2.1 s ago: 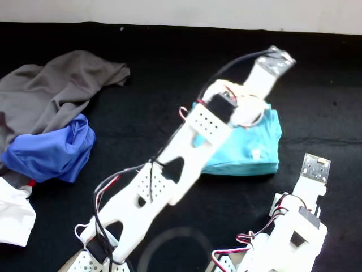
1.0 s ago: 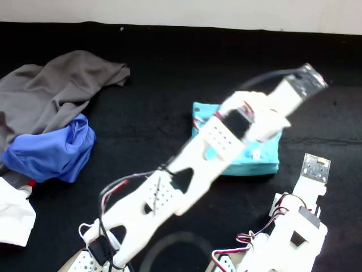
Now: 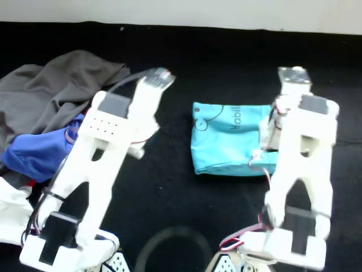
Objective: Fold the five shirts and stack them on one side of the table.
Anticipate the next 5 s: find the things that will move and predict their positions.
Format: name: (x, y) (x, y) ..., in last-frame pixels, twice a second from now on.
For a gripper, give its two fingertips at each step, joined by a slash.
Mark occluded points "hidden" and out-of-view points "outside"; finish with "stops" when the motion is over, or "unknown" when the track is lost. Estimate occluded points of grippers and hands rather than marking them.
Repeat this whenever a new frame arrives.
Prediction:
turquoise printed shirt: (235, 140) (237, 140) (238, 140) (238, 140) (238, 141) (239, 141) (238, 141) (238, 141) (237, 141) (250, 134) (285, 119)
left gripper: (140, 156)/(134, 154) (124, 171)/(118, 170) (117, 177)/(111, 176) stops
right gripper: (268, 152)/(283, 153) (269, 164)/(282, 166) (269, 163)/(283, 166) (268, 163)/(283, 165) (268, 169)/(282, 172) (267, 175)/(281, 178) (268, 159)/(284, 161) (268, 143)/(285, 146) (266, 137)/(279, 139) (278, 129)/(285, 130) (311, 112)/(316, 114)

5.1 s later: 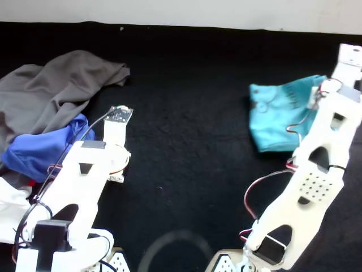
turquoise printed shirt: (292, 116) (306, 104) stops
royal blue shirt: (53, 151) (53, 151) (53, 151) (53, 151) (53, 151) (53, 151) (54, 151) (81, 154) (124, 158) (159, 162) (159, 162)
left gripper: (117, 177)/(111, 176) (117, 177)/(111, 176) (117, 177)/(111, 176) (117, 177)/(111, 176) (83, 170)/(70, 173) (49, 162)/(29, 169) (45, 152)/(33, 157) (79, 149)/(69, 149) (125, 153)/(108, 148) (145, 155)/(123, 149) (81, 156)/(62, 159)
right gripper: (317, 109)/(322, 110) (320, 104)/(325, 107) (320, 102)/(331, 106) (331, 91)/(347, 97) (318, 122)/(335, 128) (305, 153)/(324, 159) (282, 187)/(301, 192) (270, 201)/(288, 206) (270, 201)/(288, 206) (268, 198)/(285, 202) (249, 185)/(267, 185)

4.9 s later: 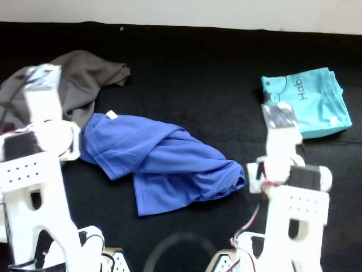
royal blue shirt: (159, 162) (159, 162) (159, 162) (167, 161) (179, 159) (186, 158) (186, 158) (180, 161) (166, 168) (159, 174) (156, 178)
left gripper: (78, 154)/(60, 158) (90, 163)/(72, 167) (95, 162)/(84, 163) (103, 159)/(92, 158) (113, 155)/(97, 154) (116, 151)/(101, 150) (109, 149)/(101, 147) (89, 150)/(85, 148) (62, 163)/(58, 162) (57, 179)/(53, 178) (57, 178)/(53, 177)
right gripper: (256, 187)/(275, 189) (218, 177)/(234, 171) (210, 184)/(222, 178) (224, 178)/(233, 175) (252, 165)/(258, 164) (268, 157)/(274, 158) (269, 157)/(274, 158) (264, 150)/(274, 152) (238, 134)/(256, 134) (208, 133)/(224, 131) (199, 155)/(210, 152)

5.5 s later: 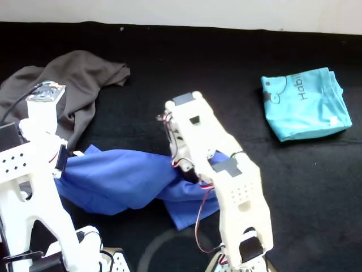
royal blue shirt: (154, 182) (178, 145) (192, 115) (191, 118) (192, 155) (196, 178) (197, 181) stops
left gripper: (57, 178)/(53, 177) (76, 141)/(71, 139) (88, 109)/(83, 107) (90, 116)/(85, 113) (91, 162)/(87, 160) (97, 192)/(92, 189) stops
right gripper: (189, 177)/(197, 173) (235, 127)/(242, 126) (267, 91)/(273, 92) (269, 97)/(275, 98) (258, 144)/(263, 145) (250, 211)/(258, 211) (256, 224)/(273, 216) (244, 164)/(262, 163) (222, 154)/(238, 151) (222, 150)/(236, 148) (224, 150)/(236, 148)

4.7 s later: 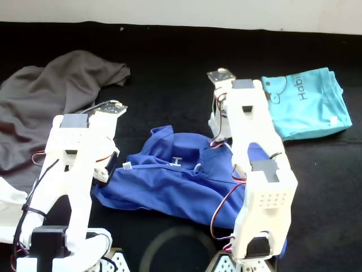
royal blue shirt: (197, 181) (197, 181) (197, 181) (197, 181) (197, 181) (197, 181) (197, 181) (197, 181) (197, 181) (198, 178) (202, 147)
left gripper: (97, 189)/(92, 187) (97, 189)/(92, 187) (97, 189)/(92, 187) (97, 189)/(92, 186) (97, 189)/(92, 186) (97, 189)/(92, 186) (97, 186)/(93, 183) (97, 185)/(93, 182) (97, 185)/(93, 182) (97, 181)/(93, 179) (98, 149)/(93, 146)
right gripper: (222, 149)/(236, 147) (225, 150)/(236, 148) (229, 150)/(235, 149) (229, 151)/(235, 150) (226, 149)/(234, 148) (222, 139)/(236, 138) (223, 147)/(234, 146) (225, 153)/(231, 152) (226, 152)/(231, 151) (229, 145)/(234, 144) (258, 97)/(263, 98)

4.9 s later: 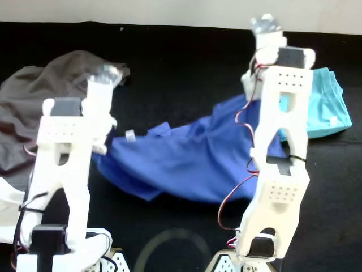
royal blue shirt: (200, 156) (215, 87) (213, 112) (194, 135) (193, 154) (196, 163) (201, 167) (203, 167) stops
left gripper: (98, 157)/(94, 155) (92, 95)/(87, 93) (92, 116)/(87, 114) (99, 156)/(94, 154) (102, 183)/(97, 181) (103, 192)/(98, 189) stops
right gripper: (253, 102)/(259, 103) (285, 65)/(291, 66) (286, 75)/(291, 77) (265, 122)/(271, 123) (260, 172)/(268, 173) (256, 192)/(267, 193) (250, 192)/(265, 193) (248, 205)/(263, 207) (249, 220)/(262, 222) (257, 224)/(266, 227) (262, 222)/(268, 224)

